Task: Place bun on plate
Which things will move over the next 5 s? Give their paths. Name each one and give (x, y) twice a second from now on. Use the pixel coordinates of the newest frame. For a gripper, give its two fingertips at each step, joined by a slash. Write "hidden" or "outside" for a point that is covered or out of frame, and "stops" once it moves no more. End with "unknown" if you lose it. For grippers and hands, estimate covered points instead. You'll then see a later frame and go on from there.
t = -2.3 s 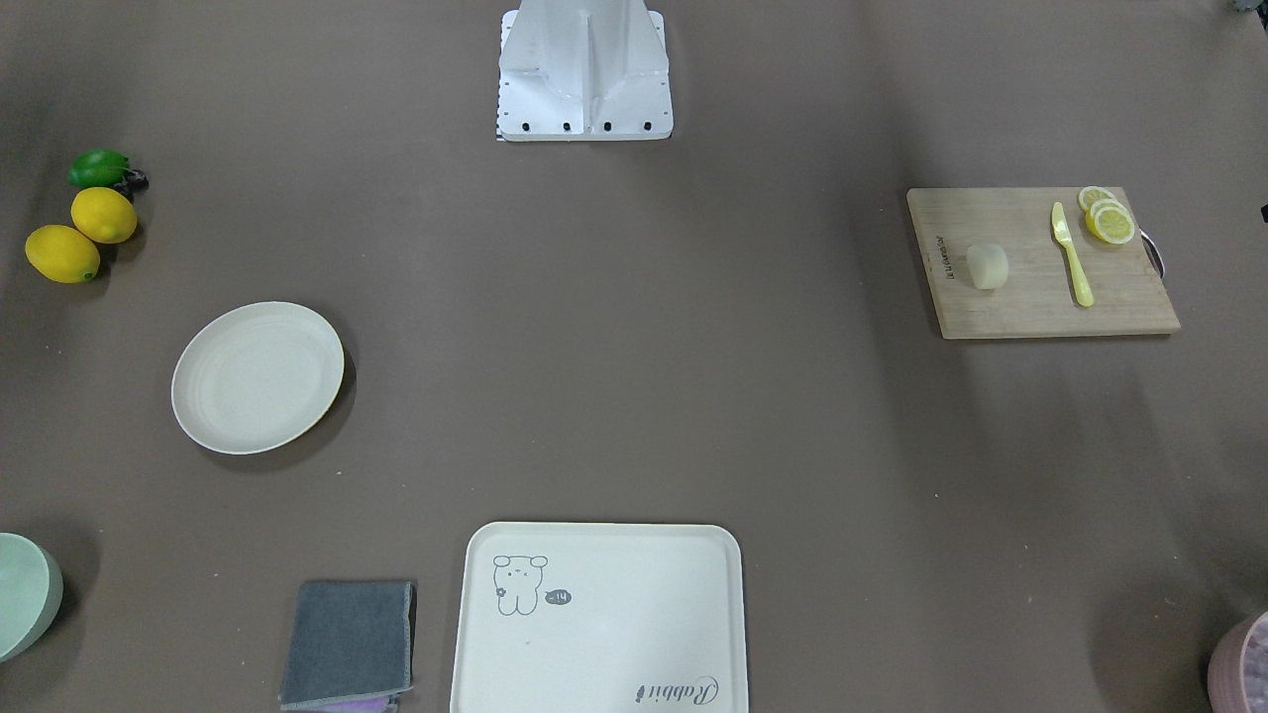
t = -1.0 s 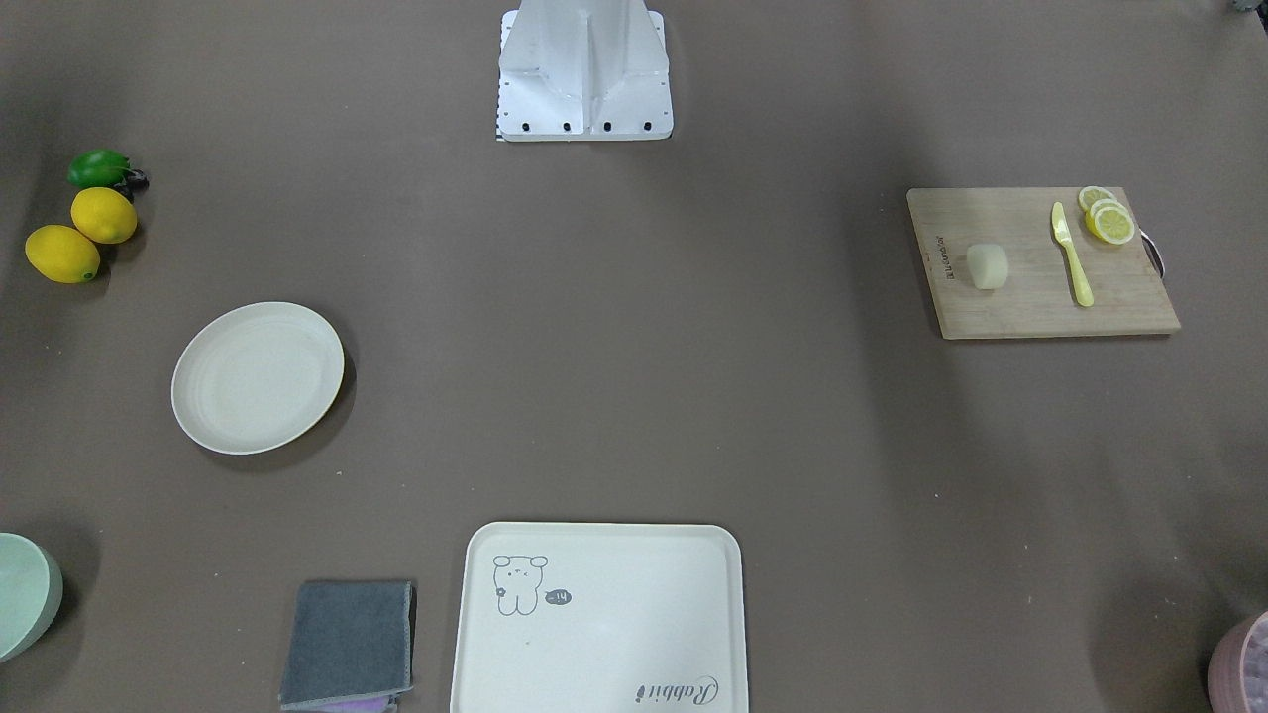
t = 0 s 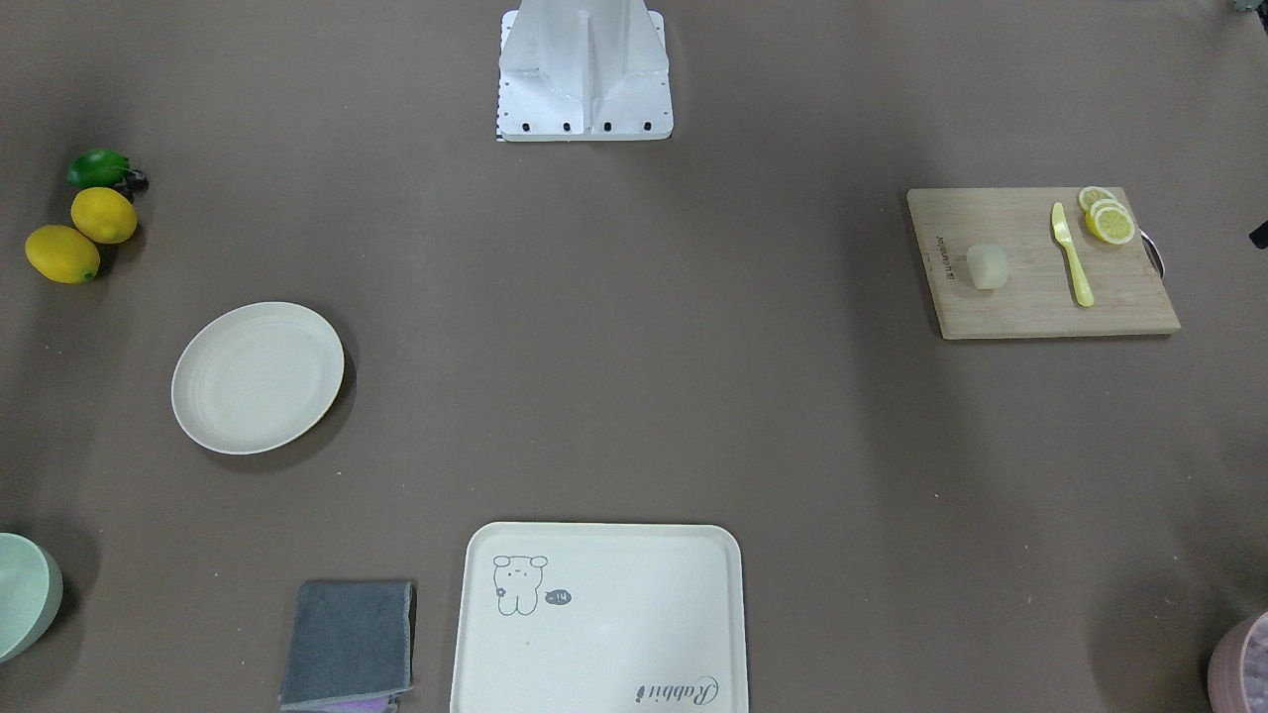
round white plate: (258, 376) (258, 376) (258, 376) (267, 369) (279, 359) (314, 346) (393, 329) (466, 312) (532, 296) (597, 281) (636, 271)
robot's left gripper: outside/(1256, 247) (1254, 272)/(1189, 236) (1234, 255)/(1173, 220) (1233, 249)/(1173, 215) stops
robot's right gripper: outside (115, 292)/(46, 297) (209, 322)/(154, 319) (244, 346)/(208, 339) (240, 344)/(209, 337) (234, 338)/(231, 337) (282, 320)/(280, 320) (448, 289)/(445, 289) (538, 253)/(536, 253) (565, 251)/(559, 251) (588, 236)/(535, 235)

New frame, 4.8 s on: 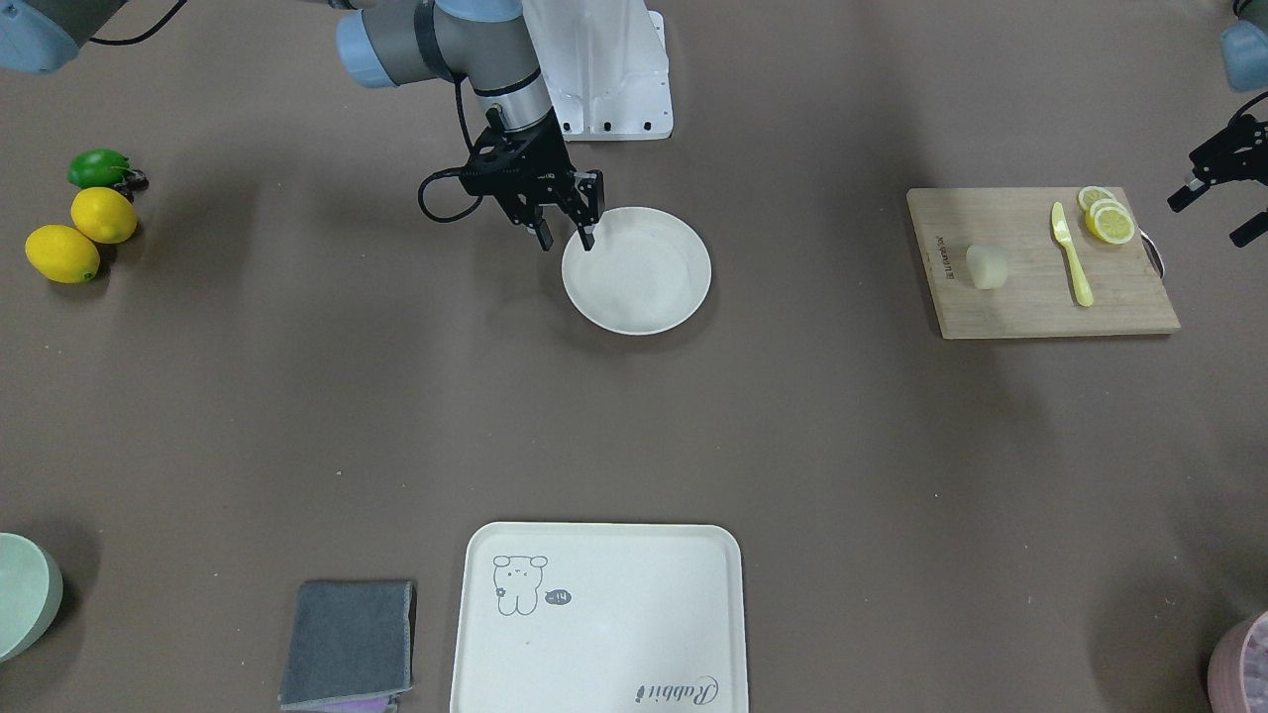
pale steamed bun: (987, 265) (987, 265) (987, 265) (987, 265) (987, 265) (991, 266) (976, 265) (904, 266) (782, 271) (681, 276) (645, 278)
robot's left gripper: (1233, 243)/(1173, 210) (1216, 249)/(1155, 223) (1139, 259)/(1079, 245) (1042, 268)/(983, 259) (1030, 276)/(974, 270) (1012, 280)/(976, 275) (989, 280)/(970, 277) (923, 284)/(913, 281) (793, 304)/(783, 302) (671, 282)/(660, 281) (648, 278)/(634, 276)
robot's right gripper: (587, 250)/(552, 250) (557, 224)/(491, 222) (427, 237)/(353, 237) (271, 238)/(189, 241) (169, 229)/(82, 236) (157, 228)/(70, 234) (145, 228)/(57, 234) (56, 217)/outside outside outside outside

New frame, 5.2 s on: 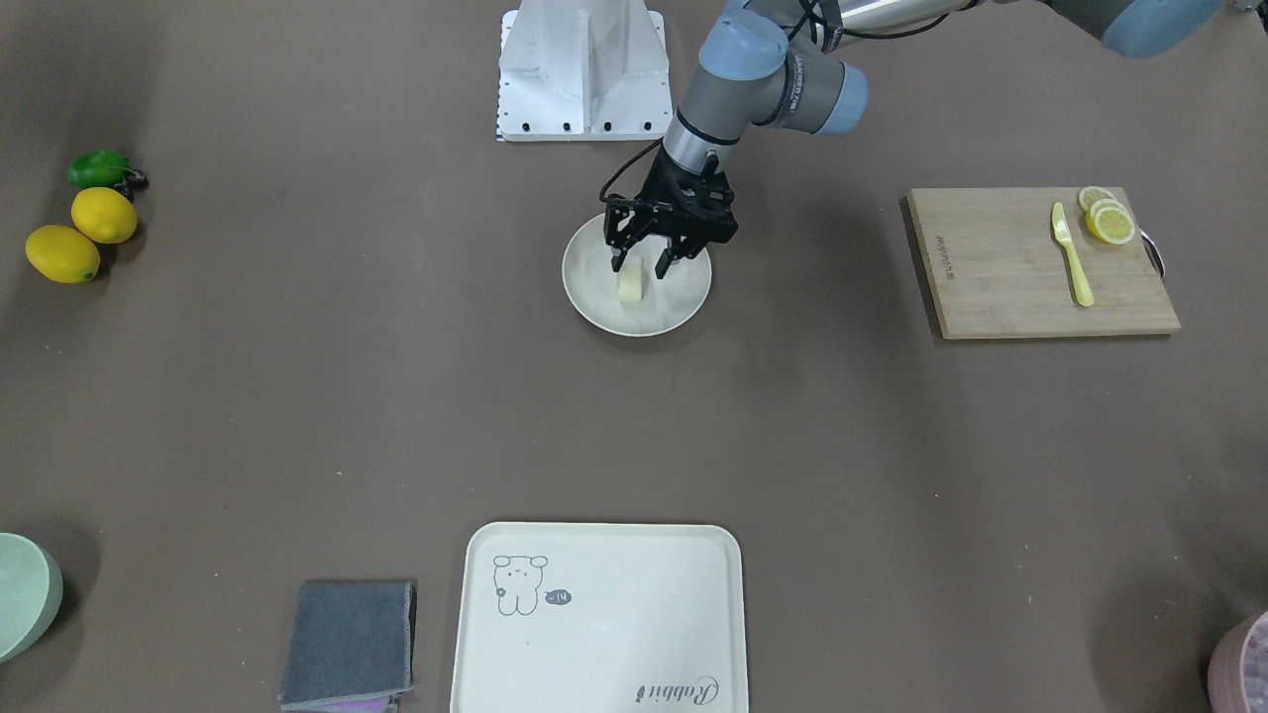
robot's left gripper: (653, 275)/(622, 270) (673, 261)/(611, 251) (819, 261)/(746, 254) (1160, 281)/(1062, 268) outside outside outside stops

